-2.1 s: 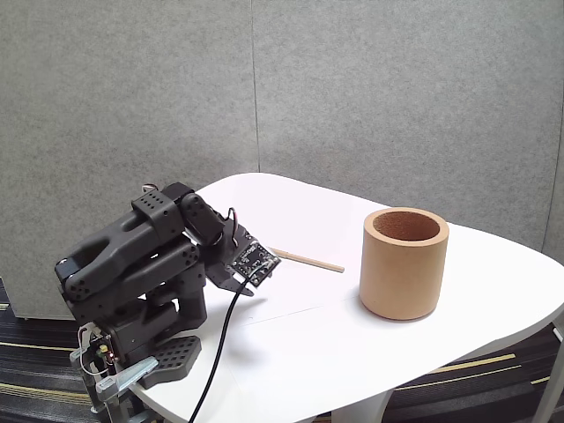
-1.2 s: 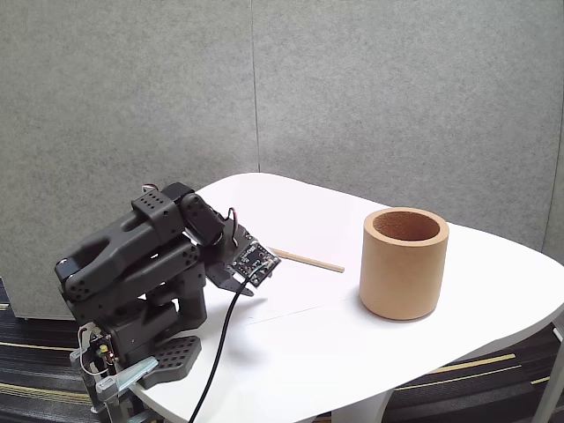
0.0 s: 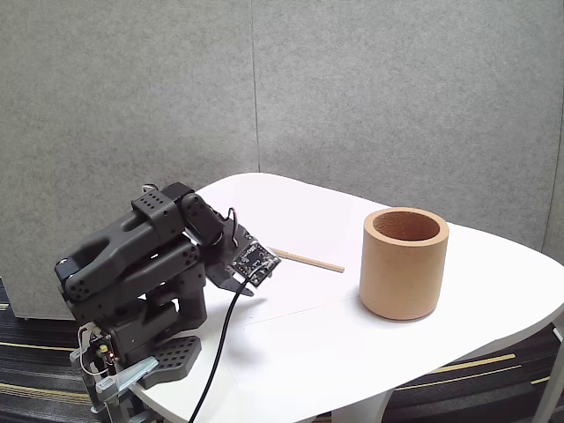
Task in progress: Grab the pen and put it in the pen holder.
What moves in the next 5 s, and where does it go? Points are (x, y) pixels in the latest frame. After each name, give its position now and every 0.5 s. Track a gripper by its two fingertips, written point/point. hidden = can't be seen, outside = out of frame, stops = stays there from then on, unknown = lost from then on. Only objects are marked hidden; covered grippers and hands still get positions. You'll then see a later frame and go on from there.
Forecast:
gripper: (244, 311)/(252, 300) (244, 311)/(251, 300) (252, 286)/(259, 274) (269, 253)/(276, 243) (294, 260)/(299, 253) (310, 257)/(312, 249) (311, 255)/(312, 246) (306, 258)/(306, 244) (299, 263)/(298, 237) (285, 279)/(285, 257) (269, 287)/(270, 269)

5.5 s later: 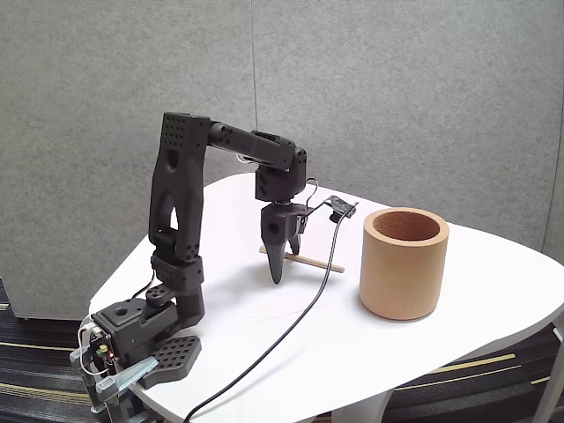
tan wooden pen: (301, 259) (300, 261) (293, 268) (294, 253) (294, 178) (321, 144) (365, 138) (409, 131) (424, 143) (420, 167) (415, 188)
gripper: (275, 284)/(275, 266) (279, 285)/(279, 272) (277, 280)/(277, 280) (281, 272)/(281, 272) (284, 194)/(284, 194) (305, 123)/(305, 123) (365, 135)/(365, 135) (408, 104)/(408, 104) (418, 173)/(418, 173) (425, 170)/(424, 170) (420, 187)/(420, 187)

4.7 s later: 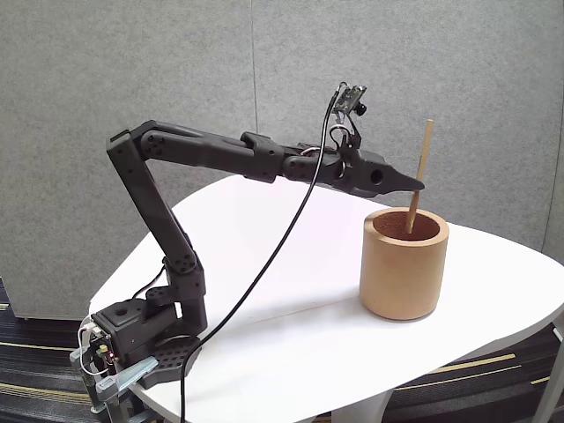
tan wooden pen: (419, 177) (412, 195) (408, 209) (413, 219) (420, 249) stops
gripper: (421, 183)/(421, 183) (416, 198)/(416, 198) (410, 216)/(410, 216) (415, 219)/(414, 219) (415, 219)/(411, 217) (430, 182)/(425, 180) (412, 71)/(408, 70) (312, 152)/(310, 147) (259, 274)/(260, 268) (250, 303)/(251, 298) (253, 300)/(254, 294)

